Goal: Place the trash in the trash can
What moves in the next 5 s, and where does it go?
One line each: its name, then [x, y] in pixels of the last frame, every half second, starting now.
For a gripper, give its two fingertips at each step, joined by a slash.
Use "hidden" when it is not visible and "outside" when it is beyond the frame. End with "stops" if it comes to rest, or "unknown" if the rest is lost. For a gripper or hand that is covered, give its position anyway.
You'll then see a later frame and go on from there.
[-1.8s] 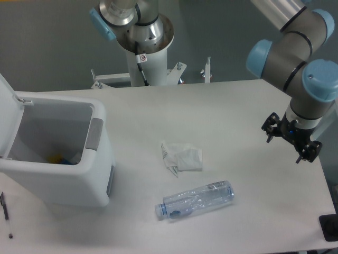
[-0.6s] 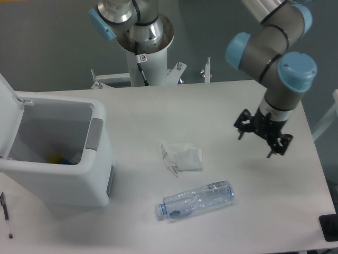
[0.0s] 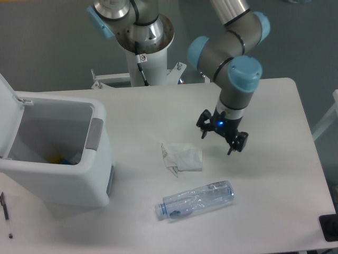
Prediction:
white plastic wrapper: [182, 158] [182, 158] [182, 158] [171, 162] [174, 160] [177, 163] [173, 167] [149, 162] [118, 153] [83, 140] [56, 133]
gripper: [229, 151]/[205, 137] [209, 161]/[188, 144] [197, 163]/[179, 145] [188, 159]/[185, 156] [192, 157]/[192, 157] [196, 161]/[196, 161] [193, 163]/[193, 163] [181, 168]/[181, 168] [155, 158]/[155, 158] [103, 135]/[103, 135] [80, 133]/[68, 123]

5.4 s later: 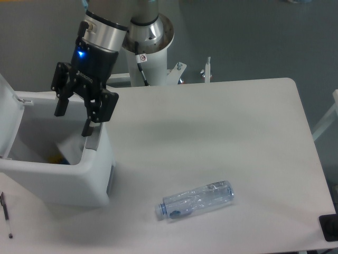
white plastic wrapper: [71, 148] [64, 152] stops
clear plastic bottle: [196, 200] [196, 200] [196, 200] [196, 200] [196, 200] [196, 200] [196, 200] [197, 200] [203, 202] [209, 204] [211, 210]
gripper: [85, 134]/[60, 116] [132, 160]/[99, 142] [202, 196]/[165, 182] [209, 211]/[178, 193] [199, 216]/[175, 195] [189, 219]/[169, 196] [182, 218]/[163, 195] [180, 222]/[162, 199] [178, 219]/[166, 206] [183, 225]/[172, 214] [196, 234]/[184, 222]

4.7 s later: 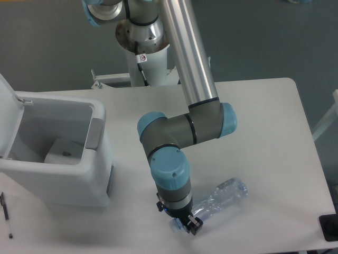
clear plastic bottle: [211, 205] [212, 213] [194, 217] [175, 211] [150, 192] [106, 161] [57, 128] [38, 115] [44, 127] [64, 156] [64, 156]
gripper: [188, 228]/[176, 217] [192, 239]/[179, 228] [177, 245]/[161, 234] [164, 236]/[146, 224] [142, 211]/[121, 196] [95, 170]/[73, 149] [35, 133]/[15, 106] outside [10, 125]/outside [33, 137]/[5, 96] [152, 160]/[116, 125]

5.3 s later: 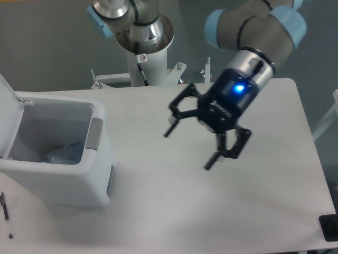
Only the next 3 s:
gripper: [205, 170]/[168, 140] [255, 164]/[217, 143] [291, 165]/[252, 157] [296, 159]/[261, 148] [294, 151]/[265, 134] [298, 145]/[271, 126] [298, 144]/[272, 124]

